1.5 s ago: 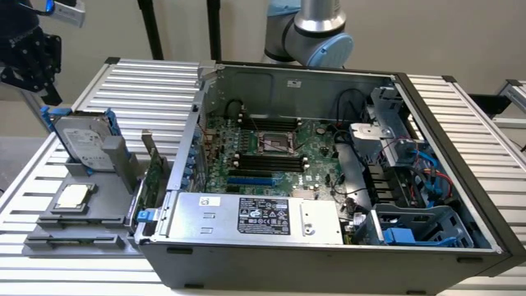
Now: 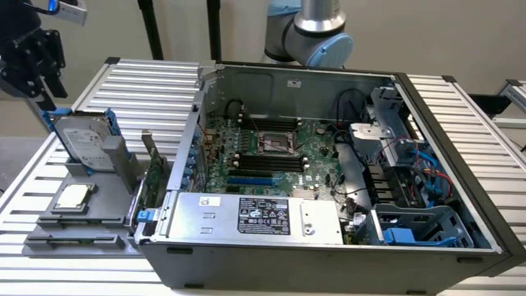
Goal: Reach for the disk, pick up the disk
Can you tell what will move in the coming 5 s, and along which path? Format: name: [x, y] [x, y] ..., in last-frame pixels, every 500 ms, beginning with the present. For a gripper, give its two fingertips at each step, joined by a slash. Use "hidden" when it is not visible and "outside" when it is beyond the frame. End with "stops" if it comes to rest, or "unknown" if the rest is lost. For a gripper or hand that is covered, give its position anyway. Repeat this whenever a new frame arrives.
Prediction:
black robot gripper: [49, 110]/[62, 97] [49, 113]/[64, 96] [50, 117]/[66, 99] [53, 121]/[68, 103] [56, 125]/[71, 107] [59, 128]/[73, 110] [62, 130]/[76, 113] stops

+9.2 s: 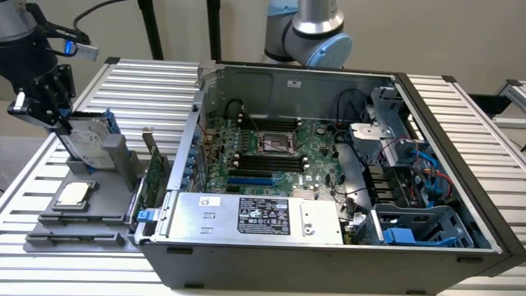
hard disk in blue caddy: [90, 140] [89, 139] [88, 136] [84, 129] [81, 122] [78, 113] [76, 102] [77, 91] [84, 82] [92, 74] [103, 66]
black robot gripper: [64, 134]/[71, 125] [64, 133]/[70, 124] [61, 129]/[68, 120] [56, 122]/[63, 112] [51, 113]/[58, 104] [47, 104]/[53, 95] [43, 92]/[49, 83] [42, 80]/[49, 71] [47, 69]/[54, 60] [56, 60]/[61, 52] [67, 52]/[72, 44]

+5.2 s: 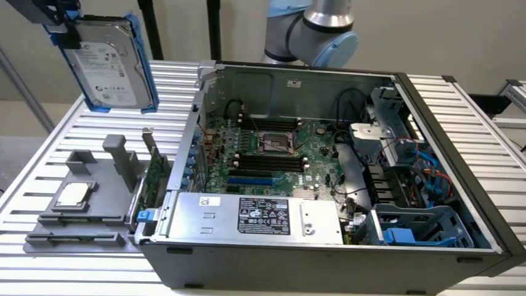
hard disk in blue caddy: [107, 63] [121, 60] [135, 57] [149, 54] [163, 52] [179, 52] [196, 54] [213, 56] [232, 60] [250, 64] [271, 66]
black robot gripper: [71, 49]/[76, 40] [87, 45]/[91, 37] [102, 41]/[106, 34] [117, 38]/[121, 30] [133, 34]/[136, 27] [150, 36]/[153, 28] [167, 38]/[170, 30] [185, 41]/[187, 33] [204, 43]/[205, 36] [224, 47]/[224, 39] [244, 50]/[245, 43]

